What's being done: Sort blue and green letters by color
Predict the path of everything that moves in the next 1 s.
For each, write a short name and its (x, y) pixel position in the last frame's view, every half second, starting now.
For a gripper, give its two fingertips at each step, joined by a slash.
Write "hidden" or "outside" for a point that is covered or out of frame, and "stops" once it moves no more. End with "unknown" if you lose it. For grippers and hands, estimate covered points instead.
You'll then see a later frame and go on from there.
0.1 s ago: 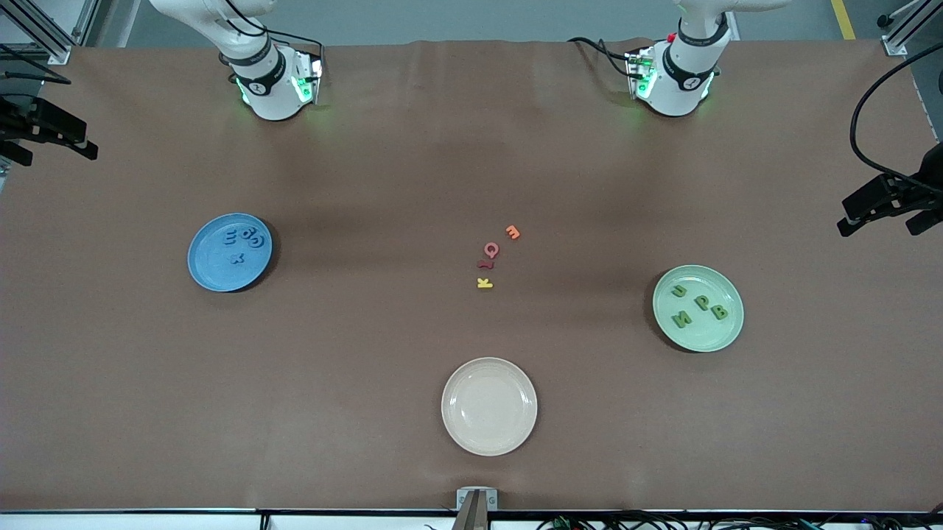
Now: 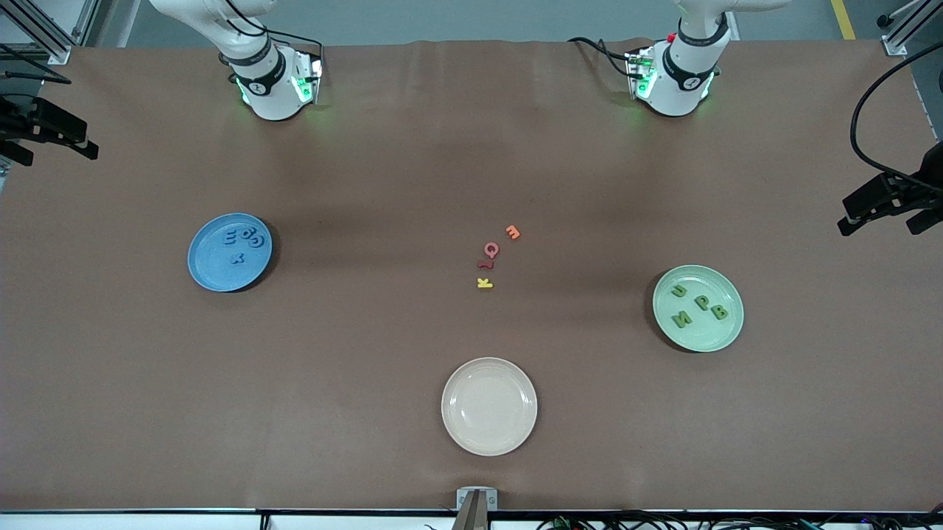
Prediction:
robot's left gripper: (843, 231)/(906, 230) (853, 216)/(918, 214) (856, 208)/(922, 206)

